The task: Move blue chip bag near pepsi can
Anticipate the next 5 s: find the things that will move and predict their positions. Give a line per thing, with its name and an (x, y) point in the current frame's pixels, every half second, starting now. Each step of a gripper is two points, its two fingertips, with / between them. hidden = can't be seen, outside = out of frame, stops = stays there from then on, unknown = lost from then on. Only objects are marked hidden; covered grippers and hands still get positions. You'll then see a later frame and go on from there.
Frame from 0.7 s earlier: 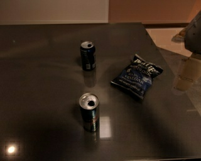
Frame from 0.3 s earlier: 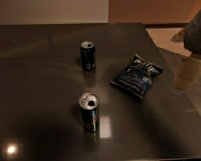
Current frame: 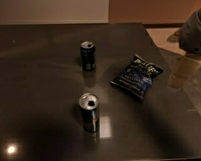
blue chip bag: (138, 77) (138, 77) (138, 77) (138, 77) (138, 77) (137, 77) (136, 76) (132, 71) (121, 65) (112, 62) (109, 63)
robot gripper: (172, 89)/(168, 40) (165, 85)/(162, 42) (158, 84)/(156, 46) (153, 83)/(152, 51) (149, 83)/(148, 53) (144, 79)/(145, 58) (140, 75)/(141, 63) (134, 65)/(134, 58) (124, 57)/(124, 51) (115, 54)/(116, 48) (112, 55)/(112, 49)

